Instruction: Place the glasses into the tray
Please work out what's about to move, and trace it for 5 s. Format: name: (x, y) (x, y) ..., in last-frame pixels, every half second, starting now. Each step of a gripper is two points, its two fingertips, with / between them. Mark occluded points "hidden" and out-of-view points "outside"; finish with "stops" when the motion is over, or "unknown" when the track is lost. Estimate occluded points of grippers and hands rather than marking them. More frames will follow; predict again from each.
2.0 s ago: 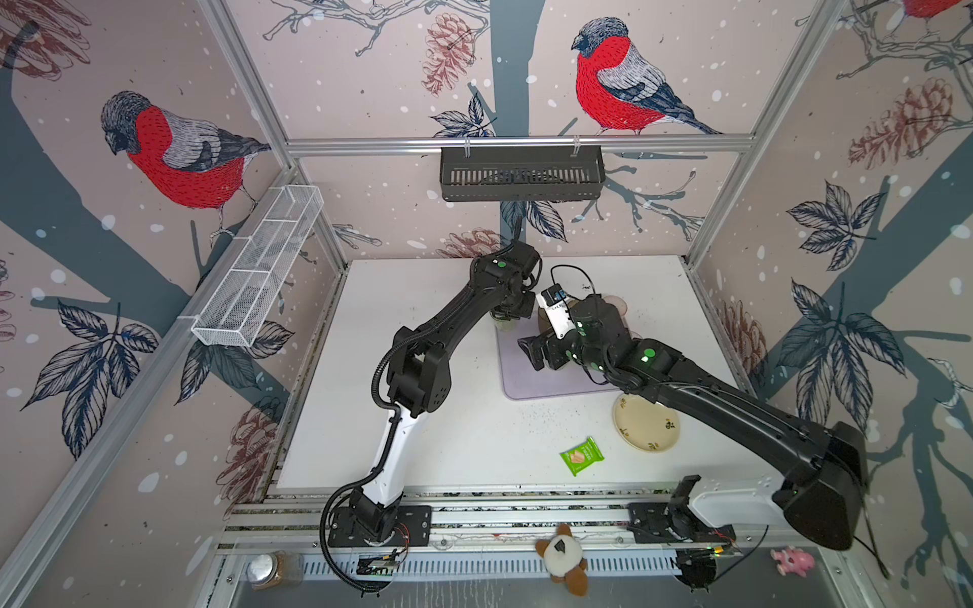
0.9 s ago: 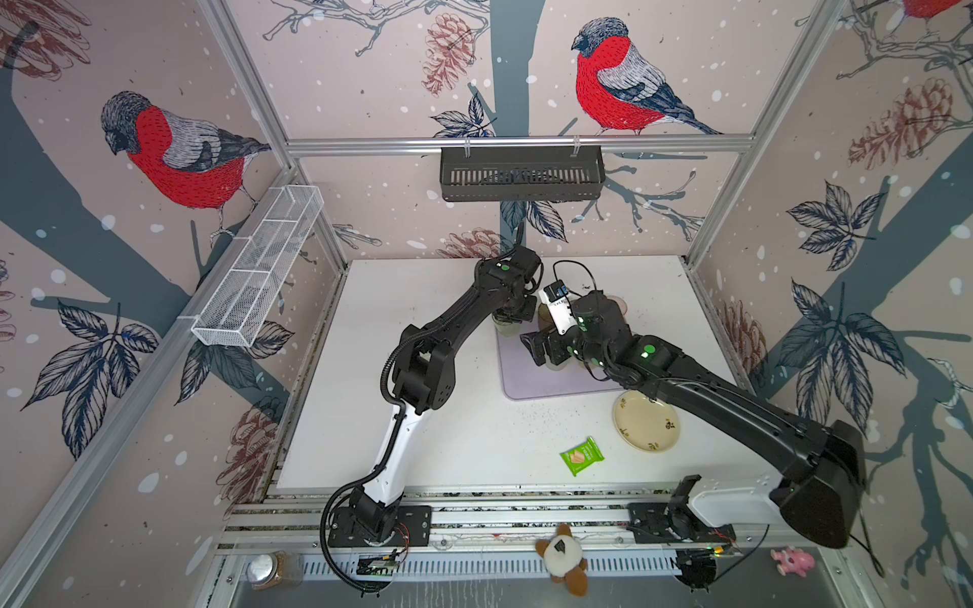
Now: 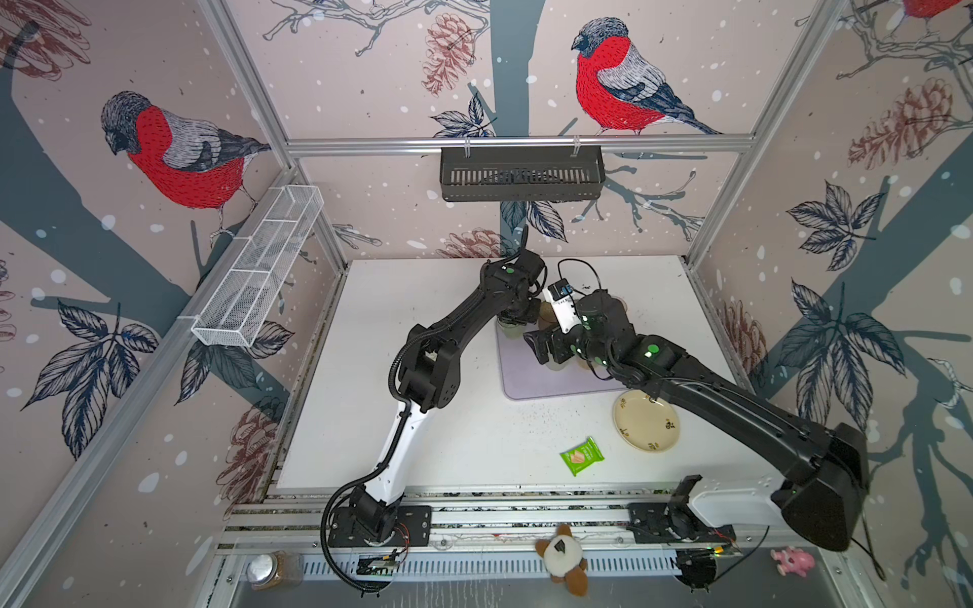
robot's left gripper: (524, 321)/(525, 321) (524, 321)/(526, 321) (526, 321)/(528, 322) (527, 322)/(529, 322) (527, 321)/(530, 322) (528, 322)/(531, 323) (528, 321)/(532, 322) (527, 318)/(533, 319) (527, 311)/(533, 312) (518, 294)/(526, 295) (494, 284)/(510, 285)

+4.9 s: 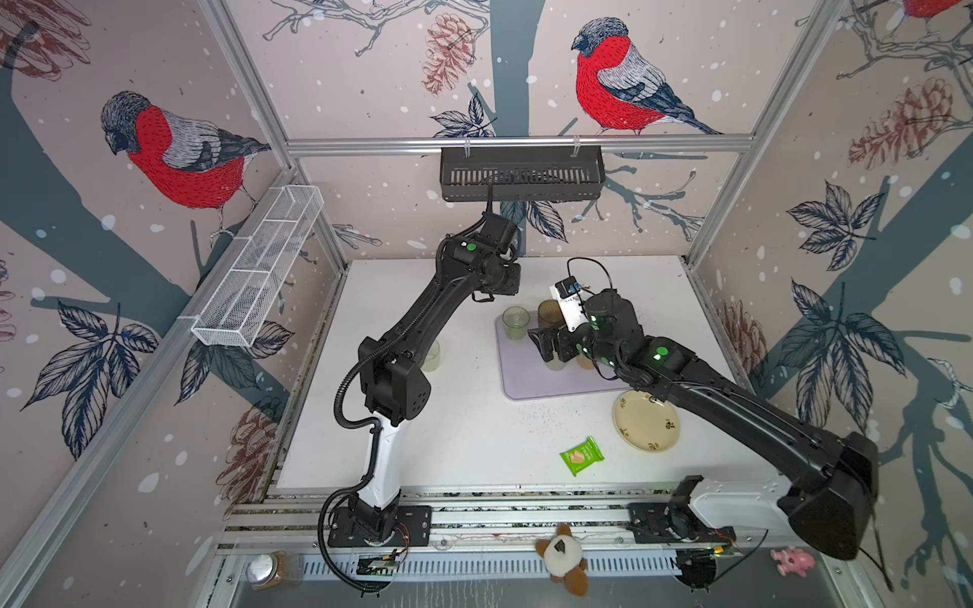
robot's left gripper: (500, 286)/(514, 287) (476, 288)/(505, 289) (444, 304)/(483, 305) (434, 325)/(459, 324) (432, 331)/(448, 330) (431, 337)/(444, 337) (432, 343)/(443, 343) (433, 347)/(443, 347) stops

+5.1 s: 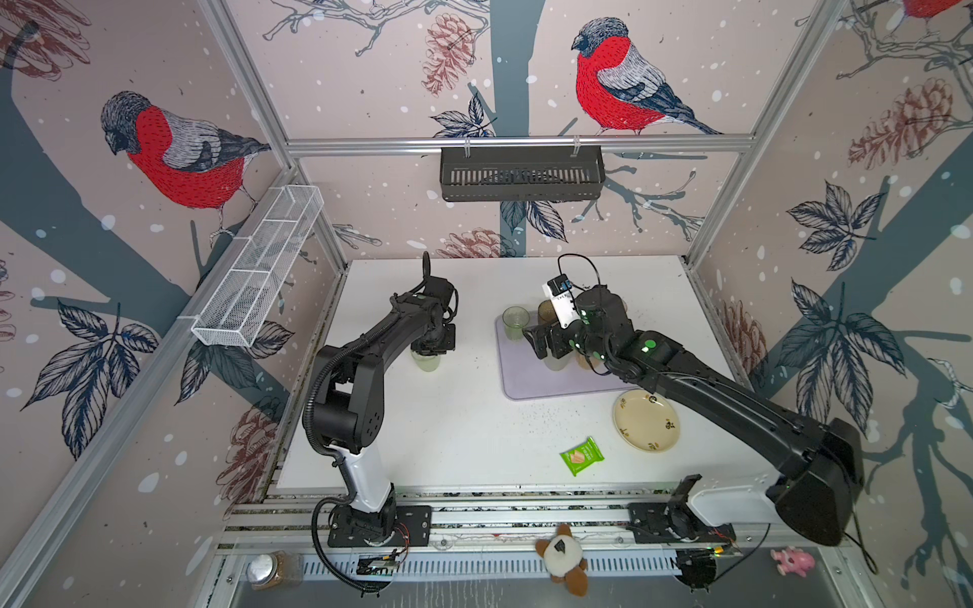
pale green glass: (427, 354) (427, 354) (427, 354) (427, 354) (429, 349) (440, 344) (455, 343) (474, 344) (492, 346) (506, 348) (512, 352)
robot's left gripper: (436, 350)/(441, 350) (438, 350)/(442, 350) (438, 350)/(441, 350) (439, 350)/(441, 350) (439, 345)/(441, 345) (451, 340)/(453, 340) (467, 340)/(469, 340) (486, 342)/(488, 342) (508, 341)/(509, 341) (518, 345)/(520, 346) (525, 353)/(527, 354)
robot's right gripper: (524, 330)/(558, 312) (525, 330)/(559, 312) (525, 330)/(559, 312) (524, 330)/(558, 312) (524, 329)/(559, 311) (525, 328)/(559, 311) (531, 329)/(566, 313) (538, 329)/(573, 315) (545, 327)/(582, 316) (556, 330)/(592, 321) (575, 331)/(611, 329)

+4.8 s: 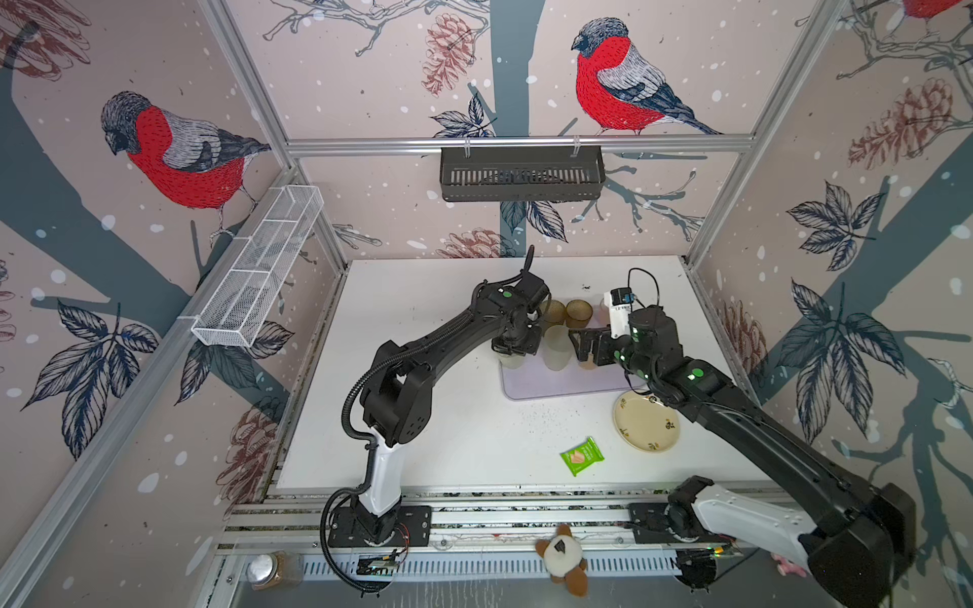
robot's right gripper: (570, 332)/(606, 328) (579, 332)/(614, 331) (584, 329)/(620, 329) stops

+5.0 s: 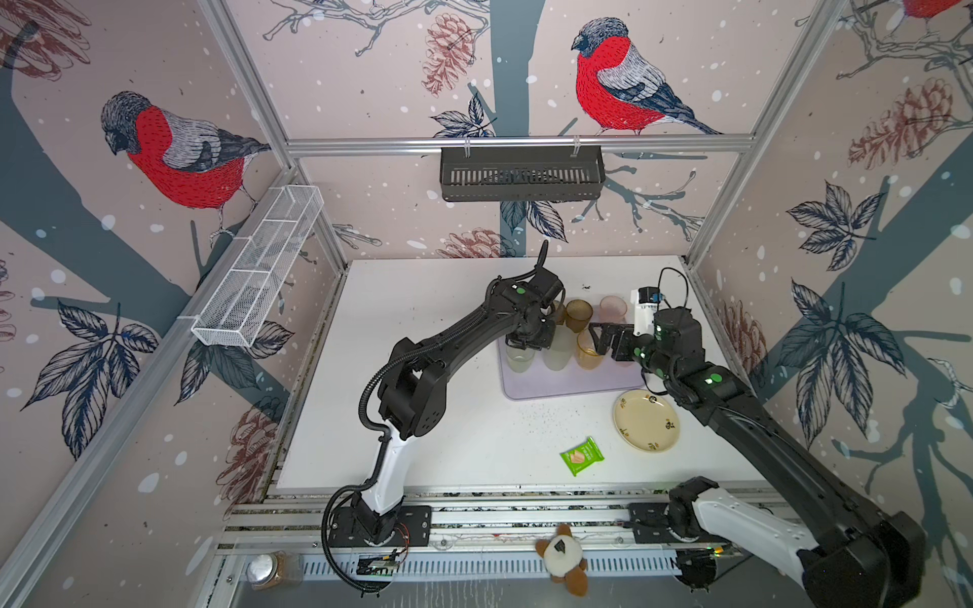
robot's left gripper: (536, 343)/(541, 344) (533, 323)/(543, 325) (512, 307)/(526, 309) (497, 308)/(515, 308) (472, 315)/(496, 311) (468, 329)/(491, 323) (476, 333)/(494, 327) (482, 338)/(496, 332) (490, 344)/(502, 339) stops
robot's right gripper: (591, 325)/(626, 327) (590, 325)/(625, 327) (589, 325)/(626, 323) (589, 323)/(626, 318) (579, 326)/(615, 320) (567, 328)/(603, 319) (568, 326)/(605, 318) (568, 326)/(605, 318) (564, 326)/(600, 318) (548, 335)/(581, 322) (546, 337)/(579, 323)

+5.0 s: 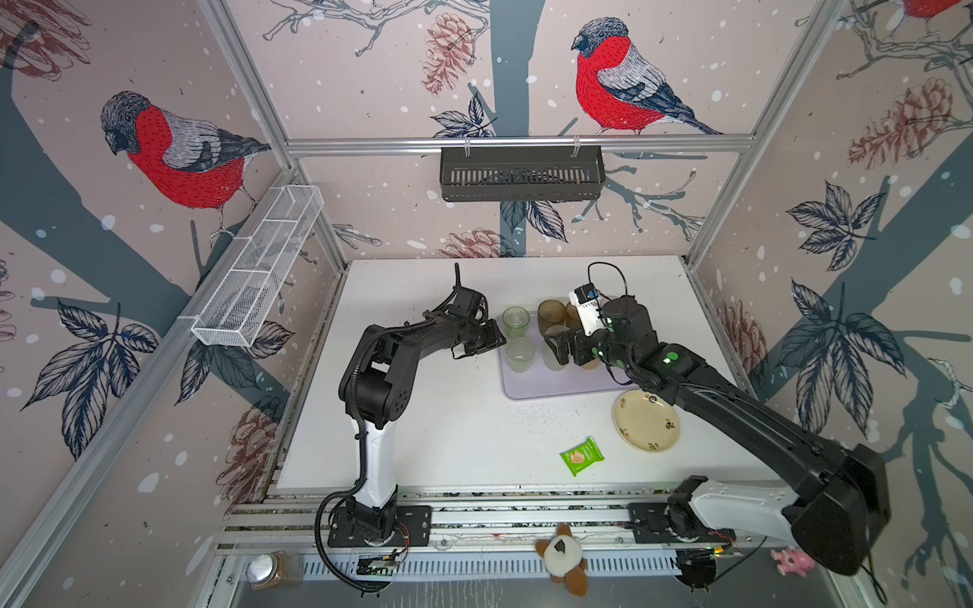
green glass: (515, 322) (515, 322) (514, 322) (510, 322) (498, 322) (482, 322) (469, 322) stops
pale green glass: (520, 354) (520, 354) (517, 354) (513, 354) (498, 354) (480, 354) (466, 354) stops
lilac tray: (570, 353) (570, 353) (568, 353) (565, 354) (551, 355) (534, 356) (521, 356) stops
olive brown glass: (550, 316) (550, 316) (549, 317) (547, 317) (534, 318) (517, 318) (504, 318) stops
dark brown glass: (578, 316) (578, 316) (576, 317) (573, 317) (561, 318) (546, 319) (533, 319) stops
frosted white glass: (556, 348) (556, 348) (554, 349) (550, 349) (536, 350) (519, 350) (505, 351) stops
amber glass: (588, 350) (588, 350) (587, 351) (583, 352) (570, 353) (552, 354) (539, 354) stops
pink glass: hidden hidden hidden hidden (602, 354) (590, 355) (577, 356) stops
robot's left gripper: (497, 345)/(506, 341) (497, 347)/(504, 344) (498, 347)/(502, 346) (496, 347)/(498, 347) (479, 347)/(481, 346) (463, 345)/(464, 345) (448, 346)/(449, 345) (445, 346)/(449, 345) (422, 340)/(439, 336) (397, 342)/(432, 333) (372, 353)/(409, 341)
robot's right gripper: (546, 337)/(579, 323) (545, 338)/(579, 323) (545, 336)/(578, 322) (545, 336)/(579, 322) (546, 336)/(580, 321) (546, 335)/(580, 320) (546, 334)/(580, 319) (546, 333)/(580, 319) (564, 321)/(601, 312) (641, 313)/(682, 322) (678, 340)/(717, 360)

